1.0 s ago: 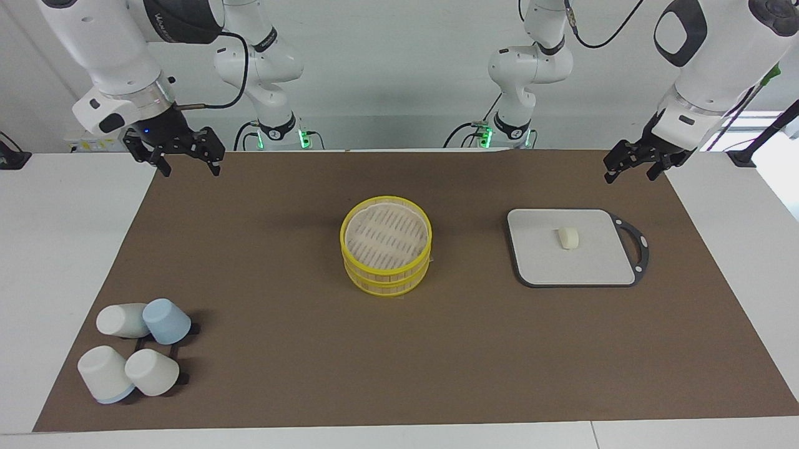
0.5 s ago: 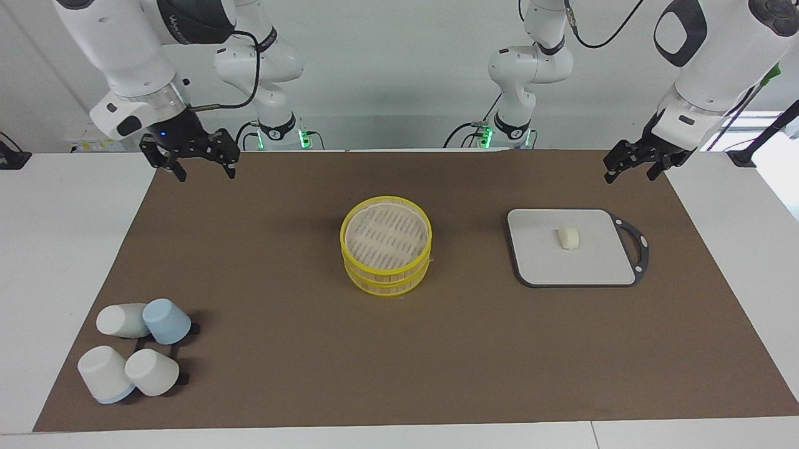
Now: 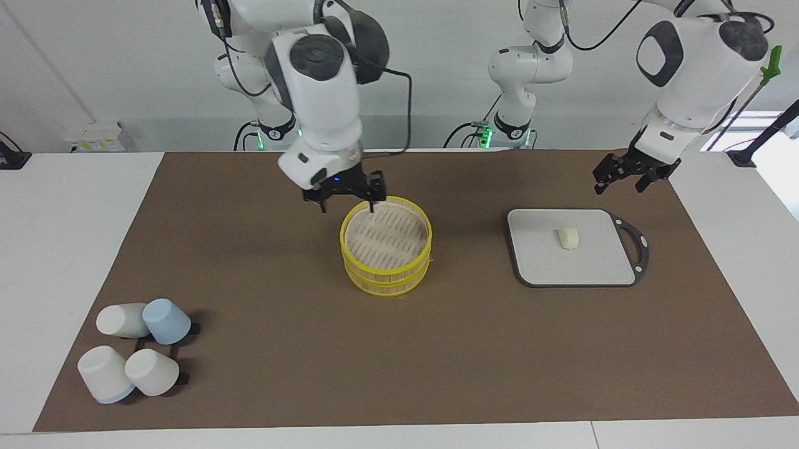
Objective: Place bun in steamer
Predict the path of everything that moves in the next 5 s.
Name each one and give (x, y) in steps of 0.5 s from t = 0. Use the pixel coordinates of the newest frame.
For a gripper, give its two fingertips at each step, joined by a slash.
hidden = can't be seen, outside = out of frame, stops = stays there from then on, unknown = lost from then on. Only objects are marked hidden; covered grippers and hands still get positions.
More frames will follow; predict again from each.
yellow-rimmed steamer lid: (386, 237) (386, 237) (386, 237) (385, 237) (376, 237) (327, 233) (218, 234) (191, 237) (195, 240) (259, 244) (341, 238)
small white bun: (568, 237) (568, 237) (568, 237) (568, 238) (568, 236) (547, 227) (435, 231) (404, 246) (398, 250) stops
robot's left gripper: (600, 192)/(637, 190) (557, 226)/(588, 224) (551, 236)/(582, 234) (558, 238)/(572, 238) (567, 237)/(575, 236) (540, 224)/(548, 222) (421, 229)/(429, 227) (394, 250)/(402, 249) (385, 251)/(406, 247) (406, 241)/(439, 231) (557, 205)/(593, 197)
robot's right gripper: (326, 210)/(370, 210) (421, 226)/(457, 225) (416, 229)/(450, 227) (418, 229)/(435, 228) (424, 231)/(428, 231) (376, 225)/(379, 225) (270, 216)/(274, 215) (239, 220)/(243, 218) (244, 220)/(248, 218) (328, 224)/(332, 224) (381, 230)/(385, 230)

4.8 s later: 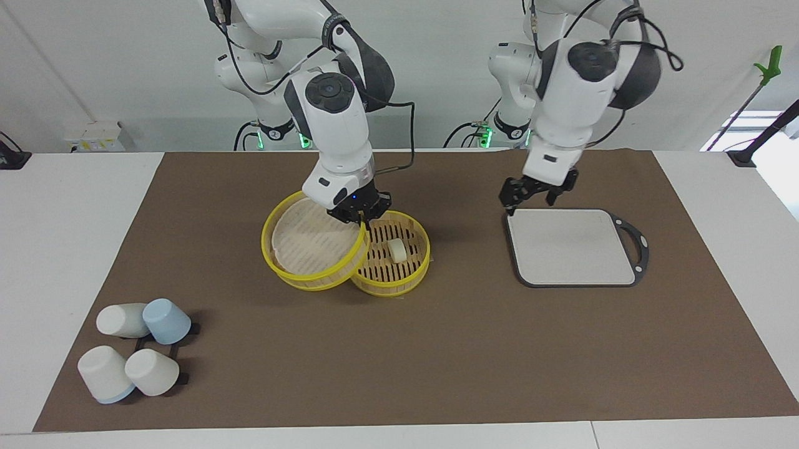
yellow-rimmed steamer lid: (315, 241) (387, 235) stops
robot's left gripper: (510, 214)/(547, 204) (599, 201)/(636, 193) (601, 184)/(639, 178) (601, 172)/(641, 169) stops
robot's right gripper: (362, 228)/(366, 228) (431, 227)/(434, 226) (429, 231)/(433, 230) (423, 235)/(426, 234) (428, 236)/(431, 236) (425, 234)/(429, 233) (425, 234)/(429, 233) (398, 231)/(430, 229) (245, 205)/(290, 208) (198, 177)/(242, 178) (190, 183)/(234, 183)

